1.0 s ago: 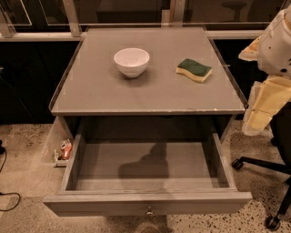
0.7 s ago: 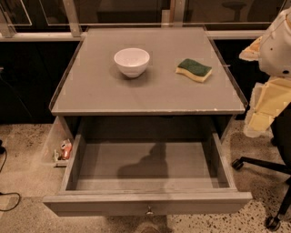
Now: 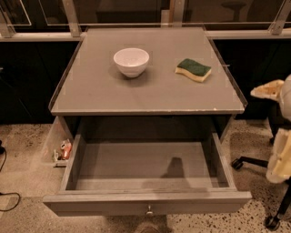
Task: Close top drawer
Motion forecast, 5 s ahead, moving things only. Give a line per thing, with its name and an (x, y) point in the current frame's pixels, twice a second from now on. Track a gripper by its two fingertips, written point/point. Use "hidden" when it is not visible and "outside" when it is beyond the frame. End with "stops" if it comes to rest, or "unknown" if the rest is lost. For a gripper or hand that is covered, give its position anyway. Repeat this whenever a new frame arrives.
gray top drawer: (148, 170) (148, 170) (148, 170) (148, 170) (148, 170) (148, 170) (148, 170) (148, 170) (148, 170) (148, 168) (148, 161)
robot gripper with yellow fingers: (251, 93)/(273, 180) (249, 144)/(260, 194) (248, 171)/(253, 199) (246, 185)/(249, 197) (238, 196)/(240, 202) (227, 203)/(228, 208) (217, 207)/(218, 212) (213, 207)/(213, 212) (211, 208)/(211, 212) (210, 203)/(213, 218) (207, 187)/(218, 231)

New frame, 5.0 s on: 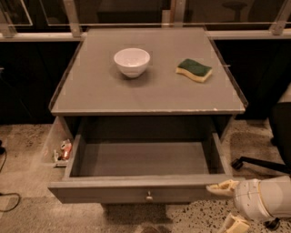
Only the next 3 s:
gray top drawer: (148, 161) (148, 152) (148, 146) (148, 143) (148, 140) stops
robot gripper with yellow fingers: (207, 187)/(218, 231) (194, 178)/(197, 201) (190, 170)/(191, 182) (191, 163)/(192, 171) (192, 156)/(193, 160) (192, 155)/(193, 164) (191, 152)/(193, 173)

